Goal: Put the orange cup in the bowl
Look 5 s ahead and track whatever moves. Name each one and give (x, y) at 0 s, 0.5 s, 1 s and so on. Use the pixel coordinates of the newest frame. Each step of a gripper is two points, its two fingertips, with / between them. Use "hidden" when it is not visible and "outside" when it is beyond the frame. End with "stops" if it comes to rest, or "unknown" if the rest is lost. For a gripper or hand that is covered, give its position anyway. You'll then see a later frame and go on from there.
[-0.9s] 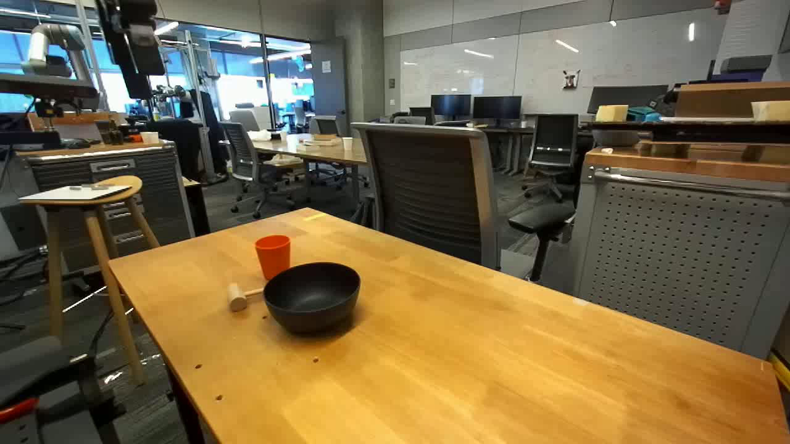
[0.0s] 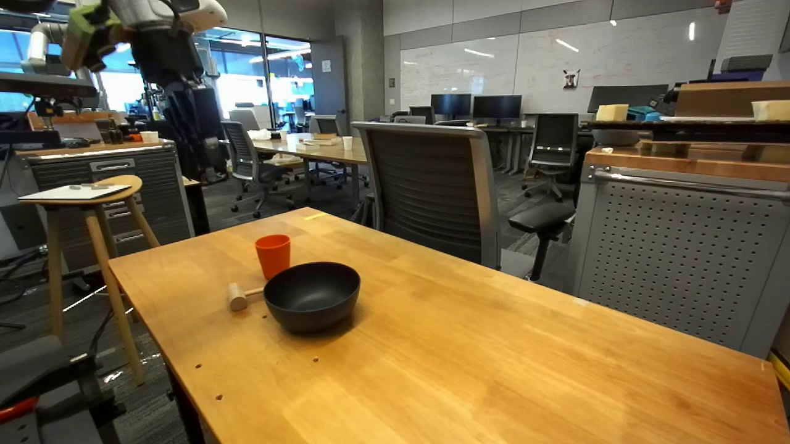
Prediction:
orange cup: (274, 259) (274, 259) (274, 259) (278, 257) (284, 254) (290, 251) stops
gripper: (218, 163)/(209, 166) (244, 201)/(244, 201) (269, 231)/(262, 232) (284, 241)/(265, 246) (293, 227)/(272, 233) (297, 222)/(277, 227) (294, 204)/(276, 209) (269, 250)/(252, 247) (260, 264)/(242, 261) (265, 203)/(246, 203) (265, 192)/(243, 192)

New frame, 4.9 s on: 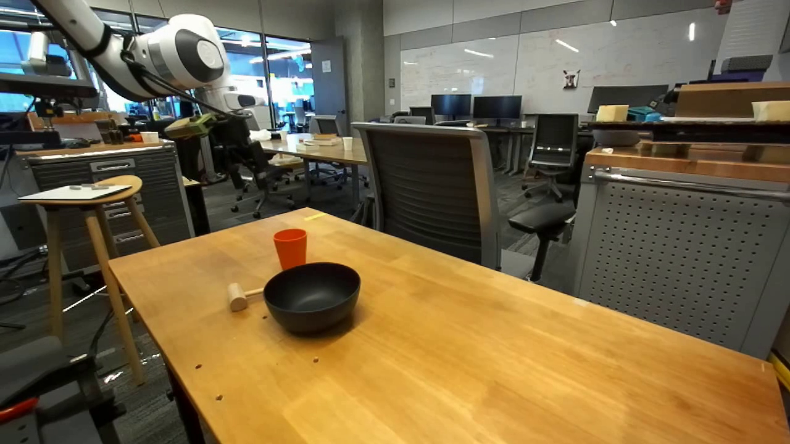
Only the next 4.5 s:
orange cup: (291, 250) (291, 250) (288, 250) (284, 250) (291, 245) (298, 240) (302, 252) (300, 284) (297, 287) (294, 290)
gripper: (264, 188)/(242, 188) (278, 223)/(254, 225) (279, 253)/(265, 253) (278, 253)/(277, 253) (298, 193)/(297, 194) (317, 210)/(316, 211) (294, 262)/(293, 262) (296, 291)/(295, 291) (297, 255)/(284, 252) (291, 146)/(262, 154)

